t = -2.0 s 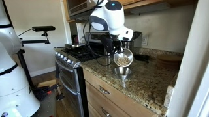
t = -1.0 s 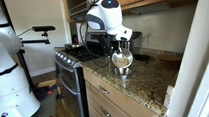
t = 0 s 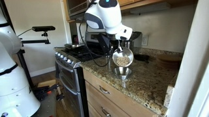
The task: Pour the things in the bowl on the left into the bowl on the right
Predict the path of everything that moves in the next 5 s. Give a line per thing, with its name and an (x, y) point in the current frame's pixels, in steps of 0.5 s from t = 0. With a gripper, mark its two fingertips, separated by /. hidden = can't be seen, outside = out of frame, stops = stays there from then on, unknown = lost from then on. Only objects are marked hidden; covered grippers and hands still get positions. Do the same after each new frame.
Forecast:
pile of beige chickpeas: (123, 61) (123, 61) (123, 61) (123, 62) (123, 63) (123, 65) (123, 67) stops

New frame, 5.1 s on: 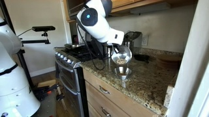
pile of beige chickpeas: (122, 68) (122, 70) (122, 73) (122, 74) stops
gripper: (117, 51)/(117, 50) (117, 50)/(117, 50) (117, 49)/(116, 49) (116, 49)/(116, 48) (116, 49)/(116, 48) (116, 48)/(116, 48) (116, 49)/(115, 48) (115, 51)/(115, 50) (114, 51)/(113, 50) (113, 50)/(112, 50) (114, 53)/(113, 52)

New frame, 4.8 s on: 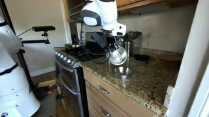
stainless steel bowl: (118, 56) (119, 56) (118, 57) (117, 56) (116, 54) (115, 55) (113, 55) (112, 56) (111, 57) (110, 58) (110, 59)
gripper: (113, 52)/(113, 51) (114, 53)/(114, 53) (114, 53)/(113, 53) (114, 54)/(113, 54) (112, 52)/(111, 52) (109, 53)/(109, 53) (109, 54)/(108, 54) (107, 55)/(107, 54) (106, 56)/(106, 55) (106, 57)/(105, 57) (106, 58)/(105, 58)

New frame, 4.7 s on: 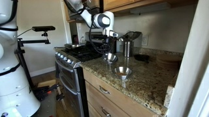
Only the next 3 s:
stainless steel bowl: (110, 58) (110, 59) (109, 61) (109, 62) (109, 63) (109, 64) (109, 64)

